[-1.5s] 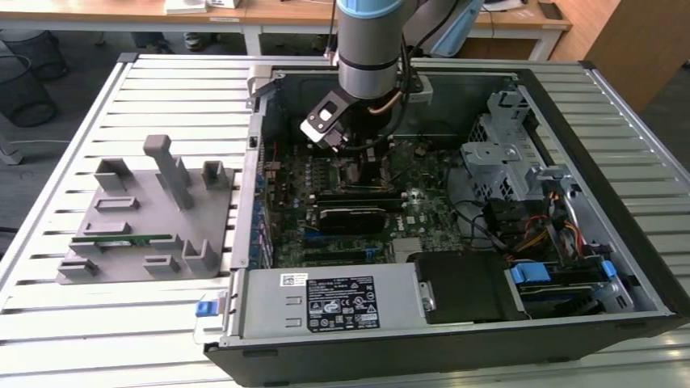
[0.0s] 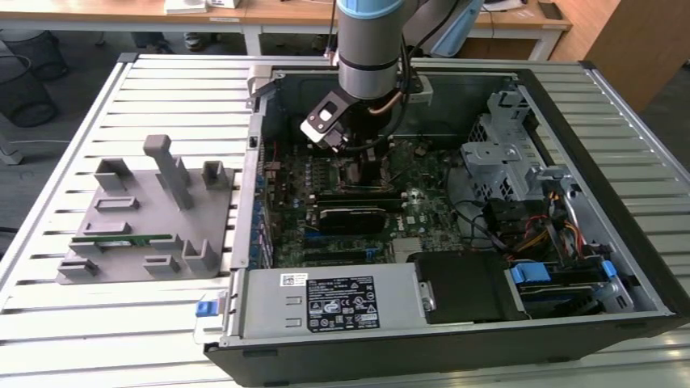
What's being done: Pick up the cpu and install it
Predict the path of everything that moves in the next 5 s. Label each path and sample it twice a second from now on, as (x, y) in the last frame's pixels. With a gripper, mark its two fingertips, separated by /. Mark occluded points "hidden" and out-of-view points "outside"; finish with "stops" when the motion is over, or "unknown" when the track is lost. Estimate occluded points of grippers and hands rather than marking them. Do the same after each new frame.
gripper: (363, 188)/(359, 166) (364, 189)/(359, 165) (364, 187)/(359, 163) (364, 181)/(360, 165) (363, 176)/(361, 169) (362, 171)/(362, 170) (363, 169)/(363, 168) (363, 167)/(363, 167) (363, 165)/(363, 164) stops

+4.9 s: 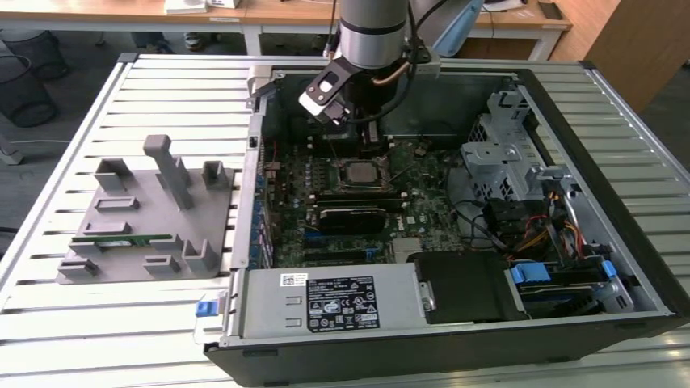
gripper: (364, 161)/(364, 160) (364, 157)/(364, 157) (364, 160)/(364, 159) (365, 161)/(365, 160) (370, 160)/(369, 160) (370, 155)/(369, 154) (369, 150)/(369, 149) (369, 148)/(369, 148) (372, 148)/(372, 148) (376, 148)/(376, 148) (377, 145)/(377, 145)

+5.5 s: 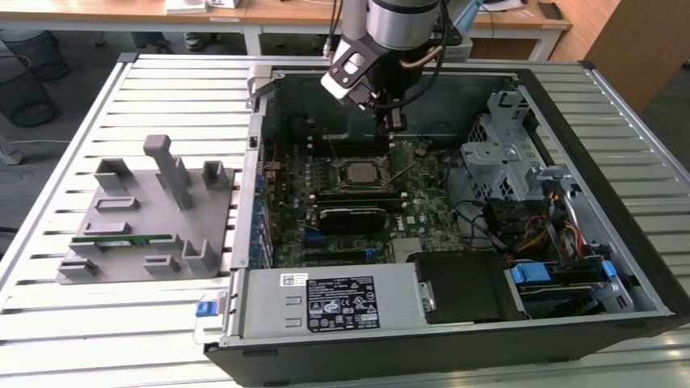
gripper: (381, 145)/(381, 145) (384, 146)/(384, 145) (385, 148)/(385, 148) (388, 149)/(388, 149) (392, 149)/(392, 149) (394, 149)/(394, 149) (397, 150)/(397, 150) (400, 151)/(400, 151) (402, 151)/(402, 151) (405, 152)/(405, 151) (408, 152)/(407, 151)

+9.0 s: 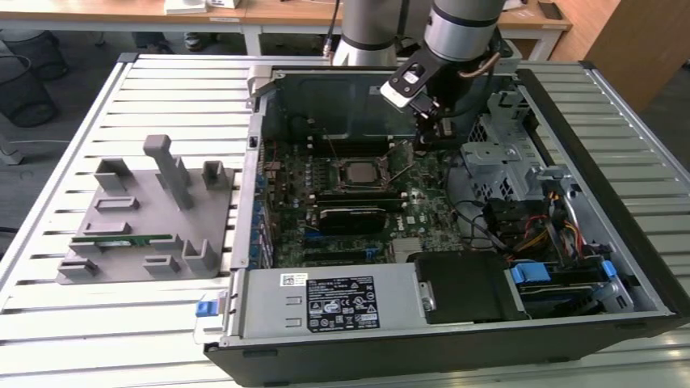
gripper: (419, 152)/(419, 152) (419, 153)/(419, 153) (419, 154)/(419, 154) (418, 155)/(418, 155) (418, 156)/(418, 156) (416, 156)/(416, 156) (413, 157)/(413, 156) (411, 157)/(411, 157) (409, 158)/(409, 158) (406, 159)/(406, 158) (404, 160)/(404, 159)

